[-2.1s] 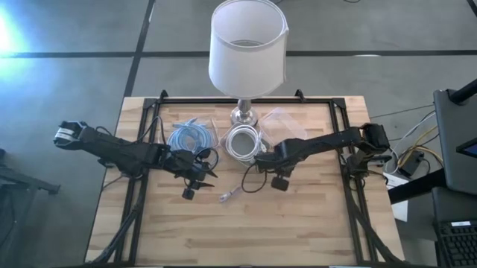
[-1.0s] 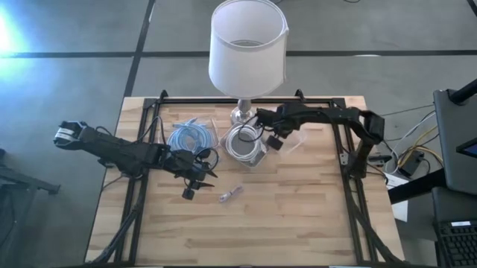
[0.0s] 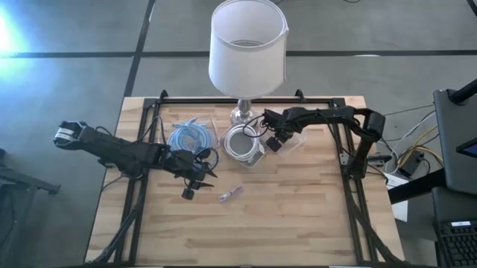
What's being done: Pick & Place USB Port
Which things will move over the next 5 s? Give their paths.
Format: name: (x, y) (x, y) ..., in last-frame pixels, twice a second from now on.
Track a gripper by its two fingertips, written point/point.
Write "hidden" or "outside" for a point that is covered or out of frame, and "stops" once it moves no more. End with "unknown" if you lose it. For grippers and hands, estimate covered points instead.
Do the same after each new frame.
robot's left gripper: (217, 177)/(214, 185) (217, 177)/(214, 185) (217, 177)/(214, 185) (216, 177)/(214, 185) (213, 170)/(212, 178) stops
robot's right gripper: (281, 137)/(282, 136) (282, 137)/(283, 136) (280, 137)/(283, 134) (282, 135)/(285, 130) (267, 145)/(269, 139) (246, 176)/(246, 168) (238, 188)/(236, 182) (238, 190)/(236, 183) (234, 196)/(232, 190) (233, 196)/(231, 191) (244, 195)/(244, 195)

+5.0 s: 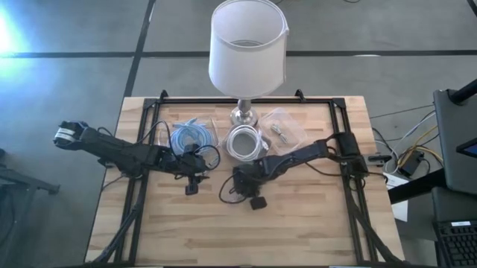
robot's right gripper: (244, 195)/(244, 195) (263, 187)/(263, 187) (278, 145)/(278, 145) (286, 135)/(287, 134) (292, 133)/(293, 132) (293, 136)/(293, 136) (294, 136)/(294, 135) (293, 137)/(294, 136) (287, 137)/(291, 134) (278, 132)/(283, 128) (270, 132)/(274, 128)

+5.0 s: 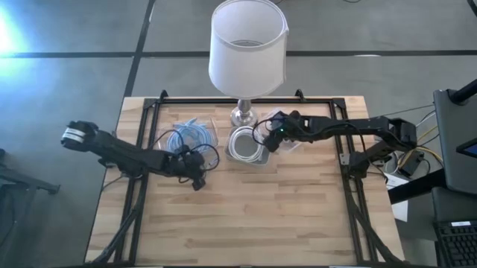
bundled white USB cable: hidden hidden hidden hidden hidden hidden hidden hidden (220, 155) (230, 164) (238, 170)
robot's left gripper: (204, 165)/(207, 171) (207, 165)/(210, 171) (209, 175)/(211, 180) (205, 171)/(209, 176) (206, 167)/(210, 172) (205, 161)/(210, 167) (206, 160)/(208, 164) (207, 161)/(207, 161) (207, 158)/(207, 158) (218, 166)/(218, 166) (227, 170)/(227, 170)
robot's right gripper: (270, 132)/(274, 128) (271, 133)/(275, 129) (271, 134)/(275, 130) (273, 135)/(276, 131) (273, 135)/(277, 131) (273, 135)/(277, 131) (273, 135)/(277, 132) (273, 135)/(277, 132) (264, 142)/(266, 137) (248, 163)/(247, 158) (244, 170)/(243, 165)

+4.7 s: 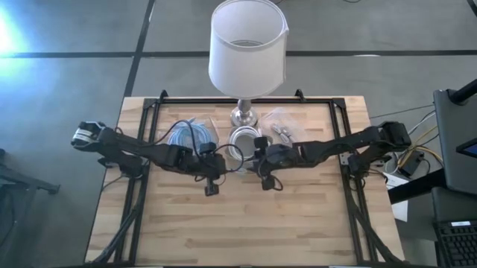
robot's right gripper: (246, 168)/(245, 162) (242, 171)/(241, 165) (240, 175)/(239, 169) (240, 172)/(239, 166) (240, 170)/(240, 168) (243, 170)/(243, 170) (262, 154)/(262, 154) (285, 125)/(285, 125) (278, 135)/(278, 134) (276, 135)/(277, 132) (267, 138)/(269, 132)

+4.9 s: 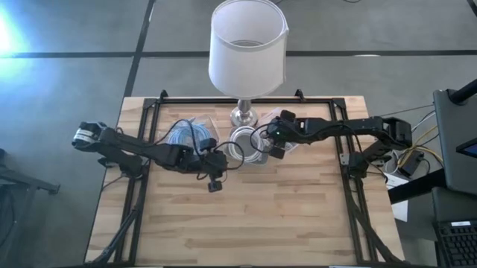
robot's left gripper: (228, 163)/(229, 168) (217, 155)/(218, 160) (198, 144)/(199, 149) (190, 144)/(191, 148) (185, 141)/(186, 146) (183, 144)/(184, 149) (184, 146)/(185, 151) (186, 149)/(186, 153) (186, 150)/(187, 155) (188, 156)/(188, 161) (189, 158)/(189, 163)
robot's right gripper: (271, 137)/(273, 131) (258, 144)/(258, 138) (263, 152)/(263, 146) (278, 150)/(279, 145) (290, 151)/(291, 146) (297, 150)/(297, 146) (300, 151)/(300, 147) (302, 150)/(303, 146) stops

